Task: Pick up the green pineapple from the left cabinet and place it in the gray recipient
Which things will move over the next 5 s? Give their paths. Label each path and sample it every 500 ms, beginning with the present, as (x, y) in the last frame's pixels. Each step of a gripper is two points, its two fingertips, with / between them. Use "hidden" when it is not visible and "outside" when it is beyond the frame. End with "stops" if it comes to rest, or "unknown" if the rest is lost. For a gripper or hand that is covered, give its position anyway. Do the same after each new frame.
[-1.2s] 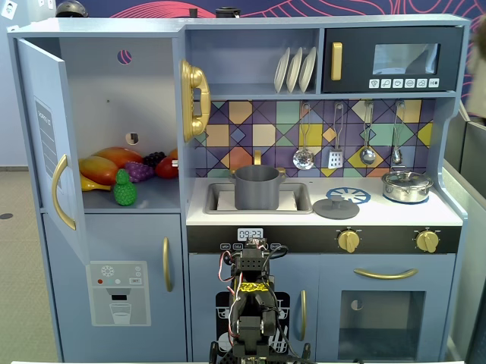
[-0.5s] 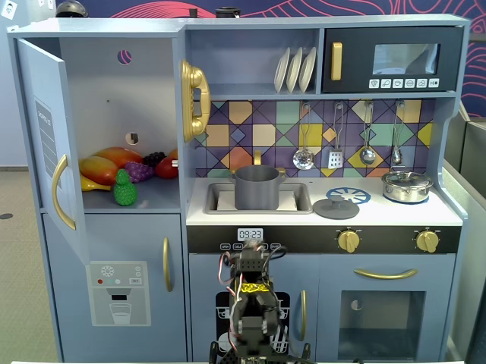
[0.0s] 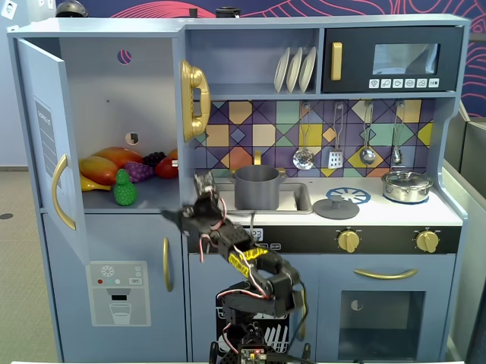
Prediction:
green toy pineapple: (125, 189) (125, 189) (125, 189) (124, 188) (133, 183) (162, 168) hidden hidden hidden hidden (256, 189)
black robot gripper: (161, 212)/(187, 206) (138, 197)/(168, 189) (123, 199)/(154, 189) (114, 198)/(143, 189) (118, 191)/(145, 183) (146, 175)/(173, 166) (206, 159)/(229, 155) (238, 159)/(259, 156) (238, 168)/(262, 164) (239, 194)/(258, 191) (248, 233)/(256, 232)

